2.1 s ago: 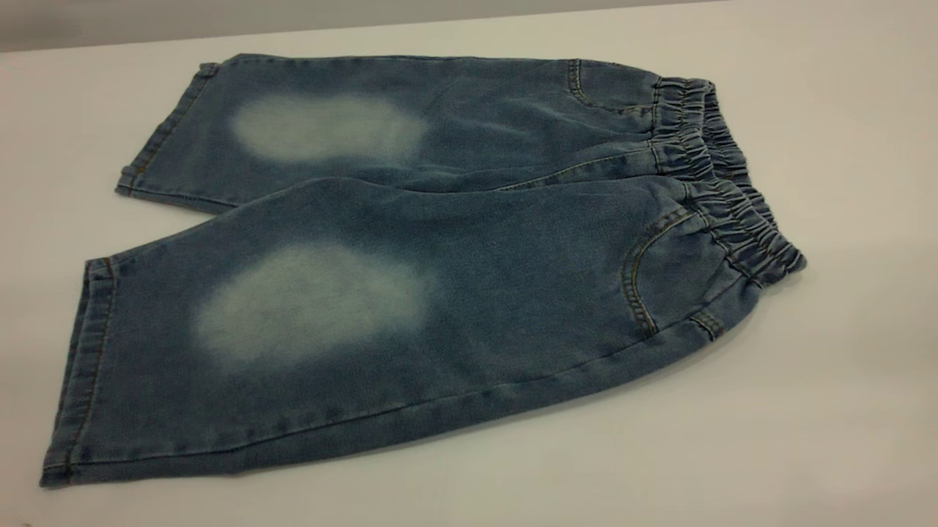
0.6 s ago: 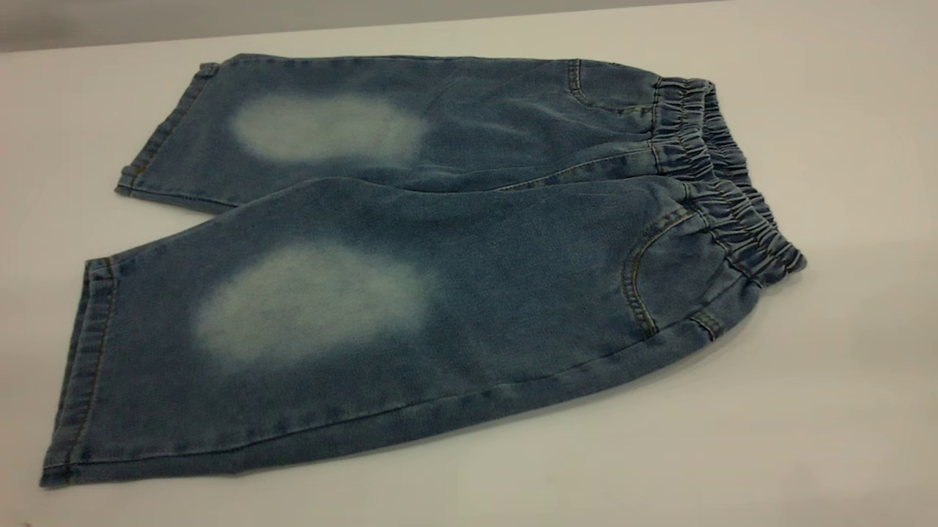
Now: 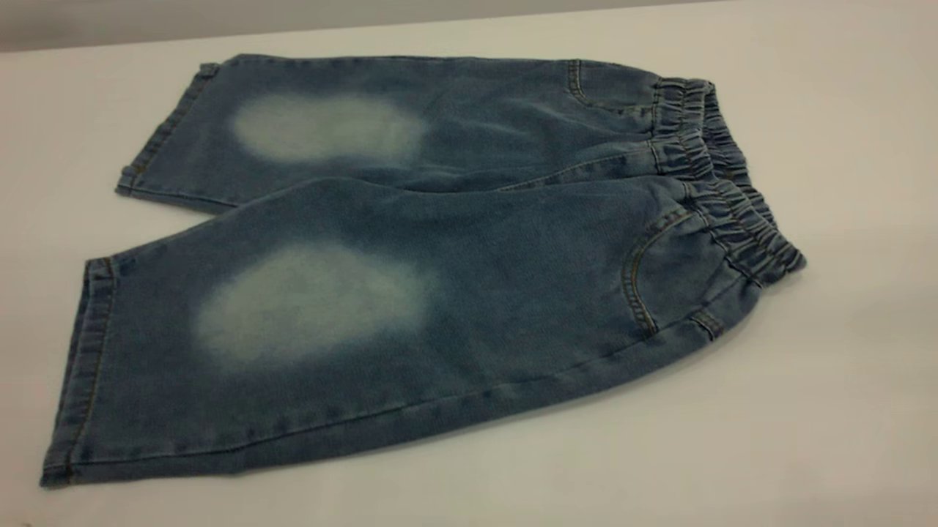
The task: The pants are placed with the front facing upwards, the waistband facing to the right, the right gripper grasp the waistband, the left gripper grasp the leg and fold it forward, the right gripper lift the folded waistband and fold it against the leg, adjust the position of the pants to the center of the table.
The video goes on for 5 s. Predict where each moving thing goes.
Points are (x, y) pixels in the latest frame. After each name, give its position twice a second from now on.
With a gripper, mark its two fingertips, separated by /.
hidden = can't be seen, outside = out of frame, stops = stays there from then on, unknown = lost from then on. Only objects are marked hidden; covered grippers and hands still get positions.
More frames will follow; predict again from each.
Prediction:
robot's right gripper: outside outside outside outside outside/(930, 22) (893, 59)/(927, 94) (845, 164)/(876, 196) (826, 212)/(856, 244) (794, 241)/(819, 275) (781, 249)/(804, 282) (760, 247)/(782, 279)

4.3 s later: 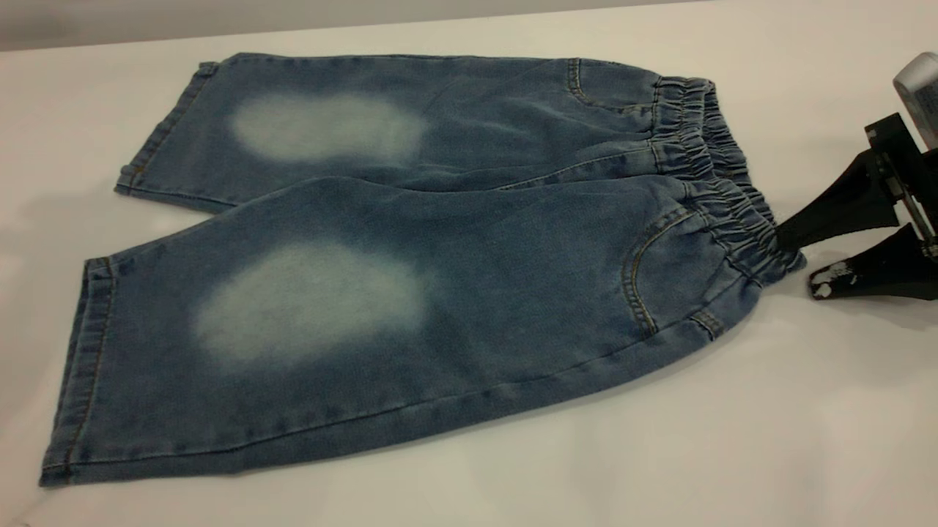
robot's left gripper: outside outside outside outside outside/(27, 26) outside/(21, 248) outside/(34, 254) (2, 332)/(52, 348) (27, 406)/(76, 421) outside/(30, 429) (18, 438)/(62, 461)
robot's right gripper: (784, 257)/(807, 292) (771, 244)/(793, 277) (747, 244)/(768, 274) (760, 258)/(762, 261) stops

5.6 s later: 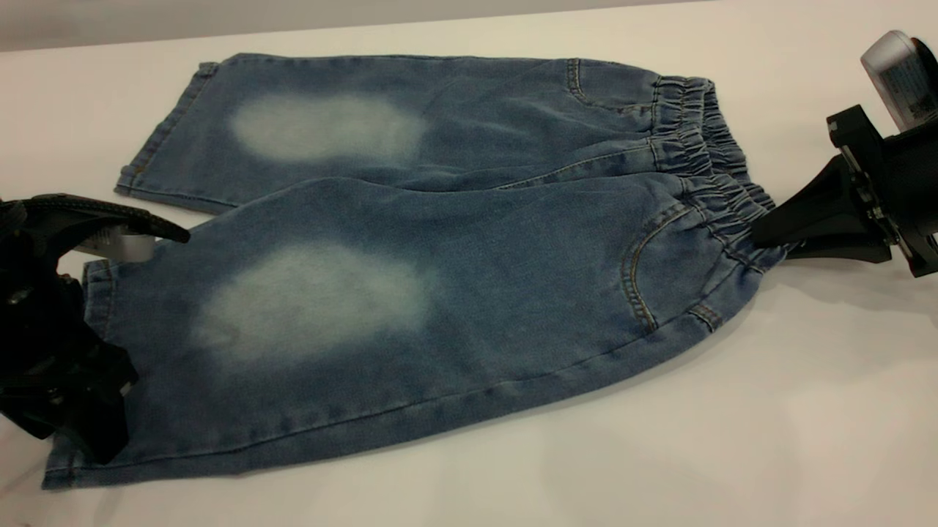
blue denim pants: (410, 252) (410, 255) (410, 261) (419, 237) (448, 188) (449, 148) (439, 114) (437, 89) (438, 75) (438, 69) (438, 67)
robot's left gripper: (61, 440)/(107, 458) (75, 454)/(112, 464) (93, 459)/(97, 460) (135, 314)/(139, 314) (164, 192)/(168, 192) (175, 119)/(179, 119) (192, 71)/(196, 71) (200, 15)/(204, 15) outside outside outside
robot's right gripper: (757, 251)/(760, 255) (757, 251)/(760, 255) (756, 251)/(760, 255) (760, 235)/(761, 237) (766, 178)/(768, 181) (763, 114)/(765, 116) (761, 53)/(762, 56) (763, 3)/(765, 6) (757, 8)/(758, 11) outside (753, 1)/(754, 4)

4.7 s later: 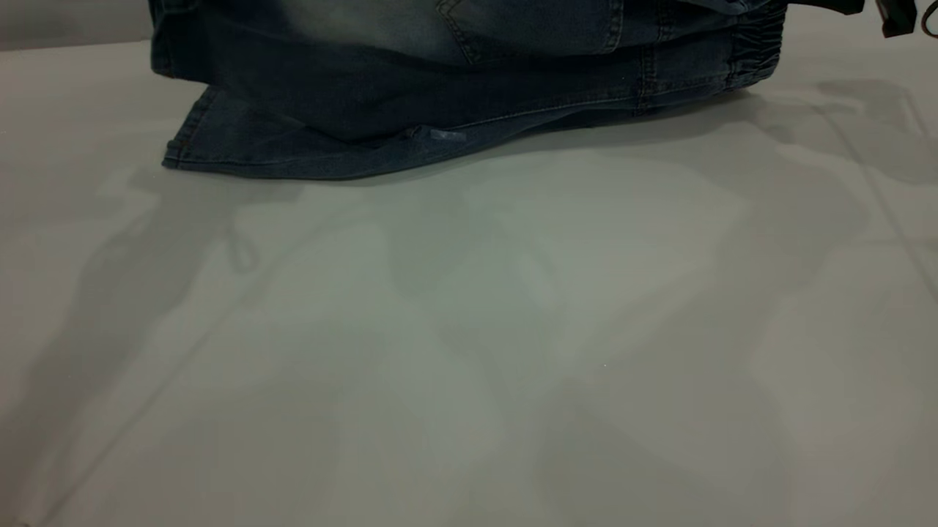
blue denim pants: (438, 67) (438, 67) (438, 70) (445, 73) (439, 74) (430, 76) (422, 78) (425, 84) (431, 89) stops
robot's left gripper: outside (205, 3)/(209, 4) outside outside outside (224, 18)/(229, 19) (220, 1)/(229, 2) (202, 0)/(248, 4) (203, 0)/(252, 1) (223, 56)/(270, 54) (227, 67)/(274, 63)
robot's right gripper: outside/(752, 2) (747, 2)/(749, 5) (727, 1)/(729, 5) outside/(745, 15) outside/(748, 19) outside/(740, 16) outside/(740, 16) outside/(742, 17) outside/(769, 27) (737, 26)/(768, 70) (731, 55)/(761, 98)

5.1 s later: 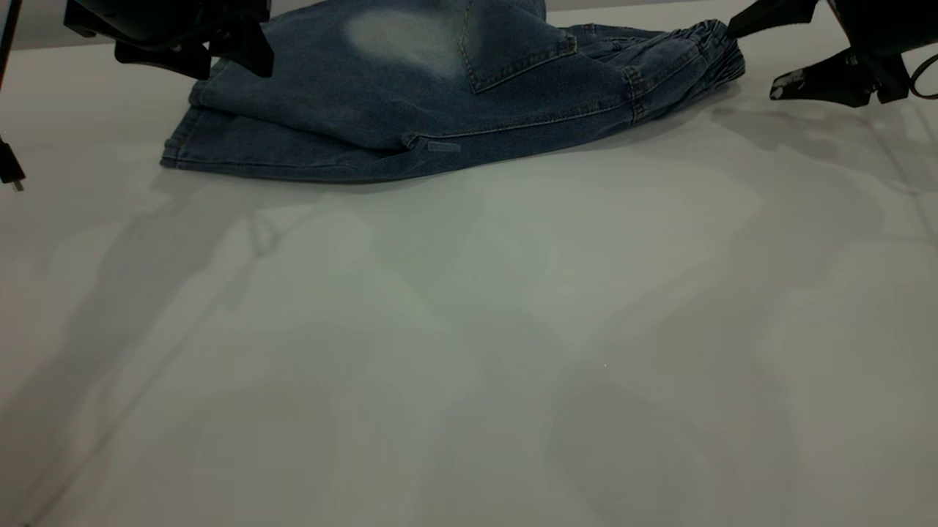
blue denim pants: (431, 89) (431, 89) (429, 89) (429, 89) (429, 88) (427, 84) (427, 82) (427, 81) (423, 81) (412, 83) (407, 83)
robot's left gripper: (227, 68)/(274, 64) (226, 64)/(273, 60) (225, 61)/(272, 57) (225, 61)/(272, 57) (231, 37)/(278, 31) outside (405, 44)/(441, 55) (420, 55)/(453, 74) (422, 84)/(455, 104) (422, 84)/(455, 104) (408, 54)/(442, 74)
robot's right gripper: (731, 52)/(760, 95) (710, 49)/(733, 96) (682, 47)/(704, 93) (679, 73)/(698, 110) (688, 91)/(690, 95) (692, 51)/(695, 55) (694, 34)/(697, 38) (693, 34)/(696, 39) outside outside outside

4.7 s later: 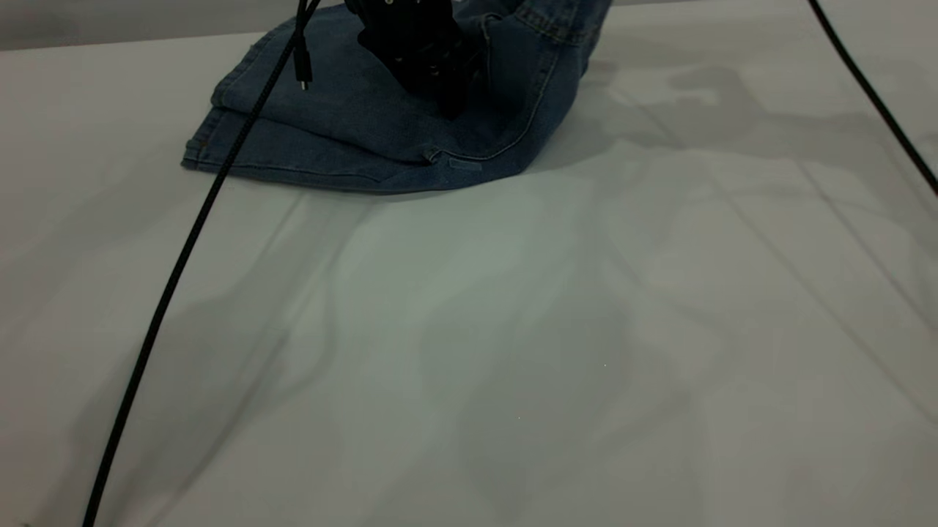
blue denim pants: (409, 83) (406, 83) (403, 83) (400, 83) (385, 85) (370, 89) (362, 95) (361, 100) (360, 105) stops
robot's left gripper: (422, 85)/(454, 104) (379, 17)/(414, 38) (277, 9)/(316, 25) (291, 75)/(327, 91) (298, 98)/(333, 114) (298, 99)/(332, 115) (275, 42)/(311, 58) outside outside outside outside

